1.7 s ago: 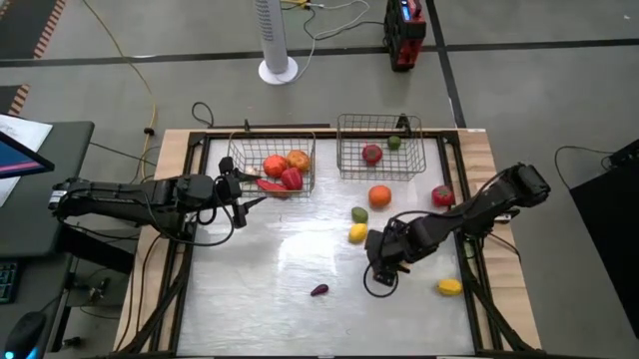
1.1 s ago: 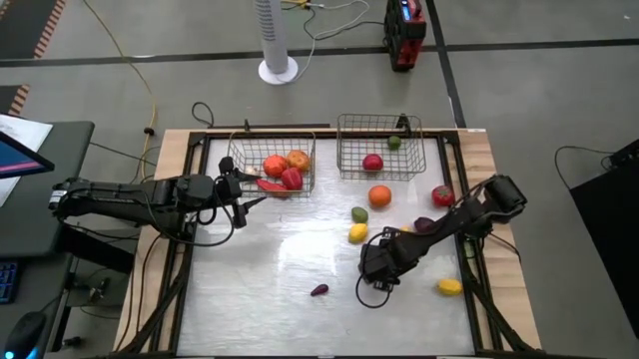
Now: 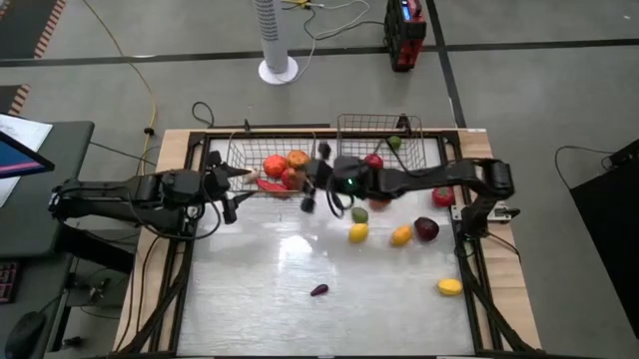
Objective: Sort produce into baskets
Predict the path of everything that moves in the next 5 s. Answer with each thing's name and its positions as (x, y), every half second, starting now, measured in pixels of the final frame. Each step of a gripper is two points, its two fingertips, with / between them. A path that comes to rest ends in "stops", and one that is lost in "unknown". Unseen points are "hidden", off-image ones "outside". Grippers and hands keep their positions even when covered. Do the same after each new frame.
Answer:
green oval fruit: (359, 214) hidden hidden hidden hidden hidden hidden hidden hidden hidden (347, 168)
yellow lemon: (357, 232) hidden hidden hidden hidden (369, 247) stops
robot's left gripper: (251, 172)/(257, 190) (248, 172)/(254, 190) (251, 178)/(256, 195) (262, 185)/(266, 203) (264, 186)/(267, 203) (264, 186)/(267, 203) (255, 182)/(259, 200) (248, 181)/(252, 199) (247, 179)/(251, 197) (247, 179)/(251, 197) (257, 193)/(258, 211)
robot's right gripper: (285, 173)/(288, 165) (284, 172)/(289, 152) (329, 228)/(334, 208) (348, 228)/(359, 212) (352, 218)/(363, 204) (356, 219)/(363, 209) (348, 216)/(351, 210) (327, 211)/(330, 204) (346, 169)/(350, 162) (363, 161)/(373, 149) (350, 209)/(359, 194)

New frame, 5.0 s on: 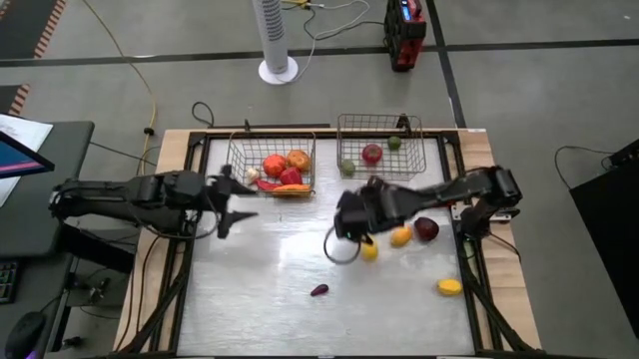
small purple eggplant: (319, 290) (319, 290) (319, 290) (319, 290) (319, 290) hidden hidden (332, 212) (326, 185) hidden hidden
robot's left gripper: (257, 193)/(258, 211) (291, 256)/(287, 274) (318, 275)/(317, 293) (320, 272)/(322, 290) (323, 275)/(324, 292) (321, 274)/(321, 290) (323, 269)/(323, 273) (336, 210)/(337, 217) (329, 183)/(329, 189) (302, 162)/(303, 167) (300, 162)/(302, 167)
robot's right gripper: (350, 209)/(359, 194) (357, 207)/(367, 193) (368, 182)/(383, 171) (371, 185)/(386, 173) (371, 184)/(386, 172) (371, 184)/(386, 172) (372, 188)/(386, 175) (373, 187)/(388, 174) (375, 186)/(390, 174) (376, 180)/(391, 169) (375, 185)/(390, 173)

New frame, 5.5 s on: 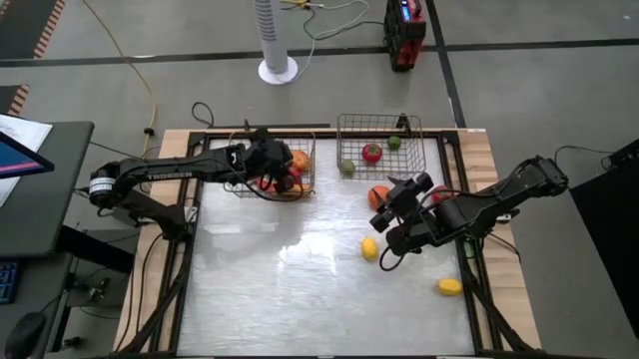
yellow lemon: (369, 248) (369, 248) (369, 248) (369, 248) hidden hidden (370, 174) (384, 158) (387, 158) (387, 163) (387, 167)
robot's left gripper: (286, 150)/(292, 161) (289, 177)/(292, 191) (270, 193)/(273, 207) (265, 193)/(268, 207) (266, 196)/(269, 210) (266, 194)/(268, 208) (260, 190)/(263, 204) (260, 191)/(263, 205) stops
robot's right gripper: (374, 189)/(388, 177) (366, 211)/(377, 197) (365, 221)/(375, 208) (363, 249)/(376, 231) (363, 258)/(376, 240) (365, 253)/(373, 241) (364, 192)/(375, 180) (373, 157)/(388, 145) (370, 189)/(385, 175) (370, 208)/(385, 192) (369, 203)/(385, 186)

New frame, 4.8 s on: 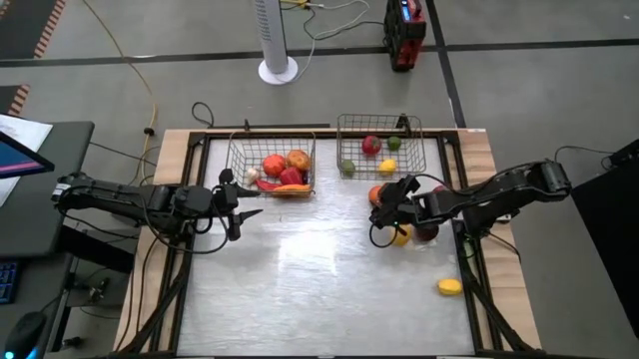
round orange: (379, 196) (374, 197) (367, 189) (372, 155) (369, 162) (372, 165) stops
yellow-orange mango: (401, 235) (401, 235) (401, 235) (401, 235) (401, 235) hidden hidden hidden hidden hidden (378, 146)
robot's right gripper: (370, 200)/(386, 184) (367, 205)/(382, 189) (354, 197)/(367, 180) (366, 156)/(385, 139) (388, 221)/(400, 202) (399, 249)/(403, 226) (395, 246)/(396, 231) (383, 177)/(390, 163) (390, 157)/(401, 138) (406, 211)/(422, 194) (419, 236)/(436, 221)

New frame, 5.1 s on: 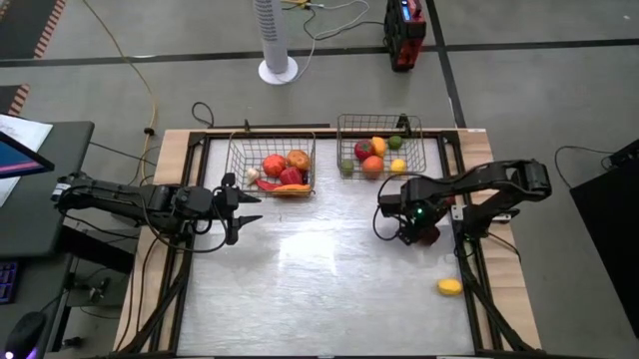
dark red apple: (428, 233) hidden hidden hidden (390, 157) stops
robot's right gripper: (419, 238)/(435, 223) (396, 214)/(407, 201) (372, 152)/(385, 139) (392, 165)/(407, 149) (417, 197)/(433, 182) (431, 211)/(446, 195) (432, 206)/(445, 191) (436, 201)/(446, 189) (444, 203)/(449, 196) (447, 198)/(447, 198) (443, 189)/(443, 189)

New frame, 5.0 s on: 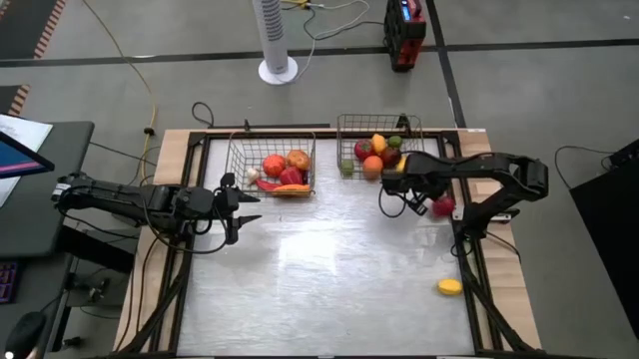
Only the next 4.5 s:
red tomato: (442, 205) (444, 222) (444, 218) (444, 216) (444, 217) (444, 217) (444, 217) hidden hidden hidden
robot's right gripper: (443, 189)/(443, 189) (430, 202)/(437, 193) (432, 223)/(447, 205) (433, 220)/(447, 204) (429, 219)/(442, 202) (433, 224)/(436, 203) (444, 228)/(446, 205) (444, 228)/(447, 209) (393, 217)/(399, 200) (369, 154)/(384, 137)

